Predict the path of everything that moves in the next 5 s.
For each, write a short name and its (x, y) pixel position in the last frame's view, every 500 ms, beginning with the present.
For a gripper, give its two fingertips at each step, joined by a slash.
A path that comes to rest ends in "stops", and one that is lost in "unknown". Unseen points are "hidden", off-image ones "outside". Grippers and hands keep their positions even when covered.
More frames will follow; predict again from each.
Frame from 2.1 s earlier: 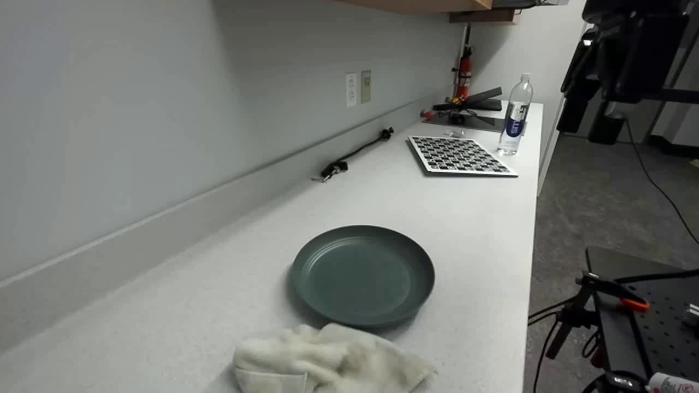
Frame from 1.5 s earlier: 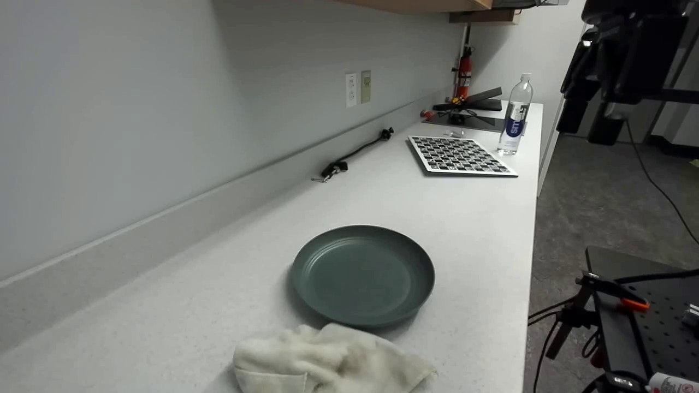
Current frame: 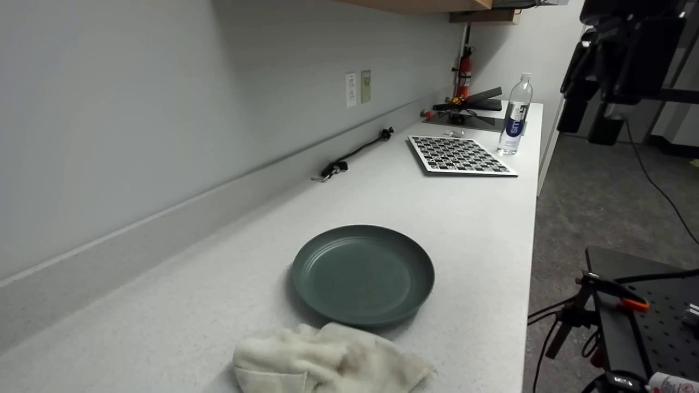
gripper: (566, 130)/(595, 142) (517, 68)/(529, 66) (511, 71)/(521, 70) (489, 123)/(505, 136) (418, 193)/(437, 223) (381, 235)/(400, 279) (381, 234)/(399, 277) (345, 248)/(361, 298) (301, 299)/(311, 360) (306, 336)/outside (300, 347)/(304, 385)

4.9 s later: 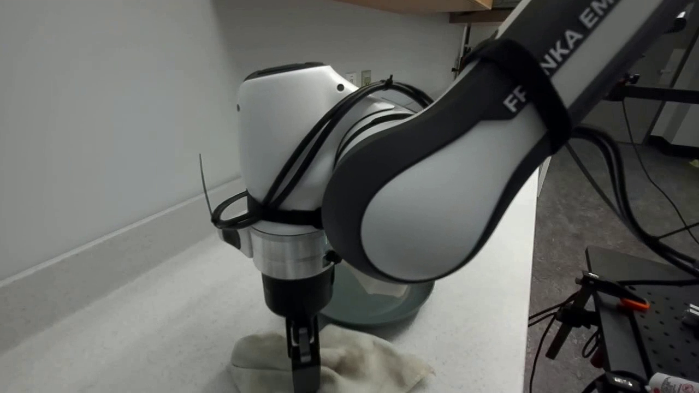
off-white cloth: (325, 366) (300, 349) (285, 288) (331, 242) (365, 227) (383, 223) (387, 228) (394, 233) (385, 244) (378, 267) (376, 293)
gripper: (302, 346)/(307, 390) (276, 337)/(275, 344) (268, 269)/(268, 272) (328, 210)/(328, 213) (365, 201)/(365, 203) (369, 208)/(368, 211) (369, 209)/(369, 211) (375, 215)/(375, 217) (369, 224)/(368, 226) (360, 242)/(358, 244) (358, 273)/(356, 276)

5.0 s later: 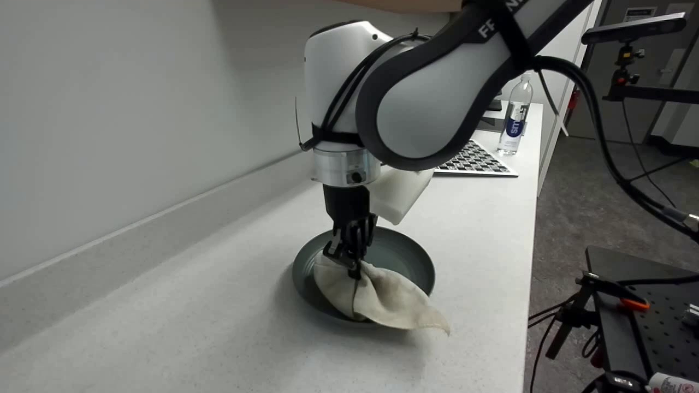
off-white cloth: (376, 293) (354, 302) (347, 293) (368, 272) (389, 251) (391, 263) (393, 274) (357, 286) (367, 278) (398, 253) (401, 267)
gripper: (358, 273)/(356, 276) (324, 280)/(322, 282) (331, 269)/(329, 271) (369, 254)/(367, 256) (377, 219)/(375, 221) (404, 221)/(402, 223) (391, 243)/(389, 245) (331, 254)/(329, 256) (352, 252)/(350, 255) (388, 218)/(386, 220) (391, 227)/(389, 229)

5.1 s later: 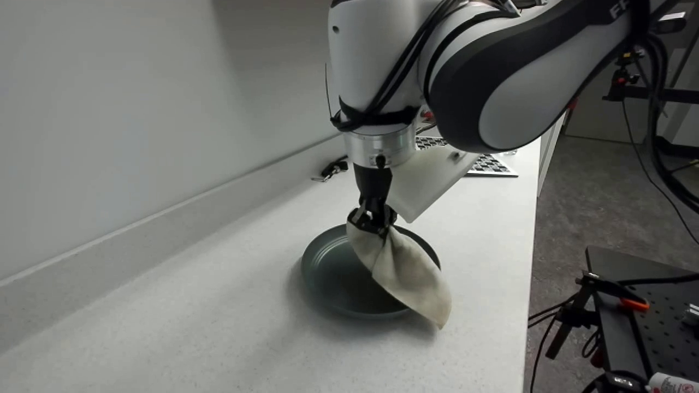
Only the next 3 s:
off-white cloth: (400, 271) (345, 295) (284, 329) (285, 373) stops
gripper: (387, 233)/(384, 235) (334, 258)/(331, 260) (267, 278)/(263, 282) (288, 304)/(268, 333) (347, 269)/(322, 329) (402, 206)/(396, 268) (426, 164)/(419, 228)

